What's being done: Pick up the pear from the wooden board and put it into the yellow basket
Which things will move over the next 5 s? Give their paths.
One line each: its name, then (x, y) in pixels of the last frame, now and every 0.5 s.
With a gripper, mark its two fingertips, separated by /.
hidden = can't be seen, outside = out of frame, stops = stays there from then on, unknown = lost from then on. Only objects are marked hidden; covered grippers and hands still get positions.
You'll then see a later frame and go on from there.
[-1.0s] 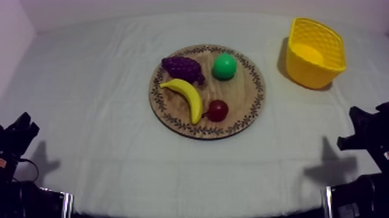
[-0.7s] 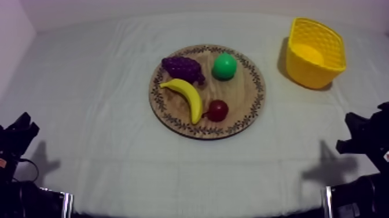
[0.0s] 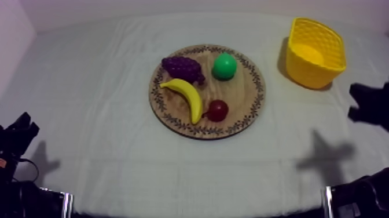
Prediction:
green pear: (224, 66) (224, 66) (224, 66) (224, 66) (224, 66) (224, 66) (224, 66) (224, 66) (224, 67) (226, 58) (283, 10)
robot's right gripper: (350, 84)/(352, 84) outside outside (208, 43)/(211, 43) (223, 51)/(227, 51) (210, 59)/(239, 53) (210, 59)/(245, 52) (202, 67)/(234, 60) (206, 72)/(231, 65) (206, 66)/(230, 59) (260, 13)/(286, 11)

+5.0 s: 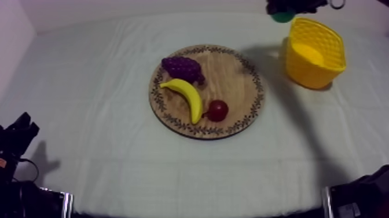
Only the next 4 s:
green pear: (283, 10) (323, 32) (314, 58) (311, 60) (312, 60) (313, 60) (314, 60) stops
robot's right gripper: (260, 13)/(286, 11) (300, 33)/(324, 34) (294, 50)/(317, 51) (293, 48)/(311, 50) (322, 39)/(323, 39) (355, 63)/(356, 63) (362, 91)/(362, 91) (356, 108)/(356, 108) (356, 108)/(356, 108)

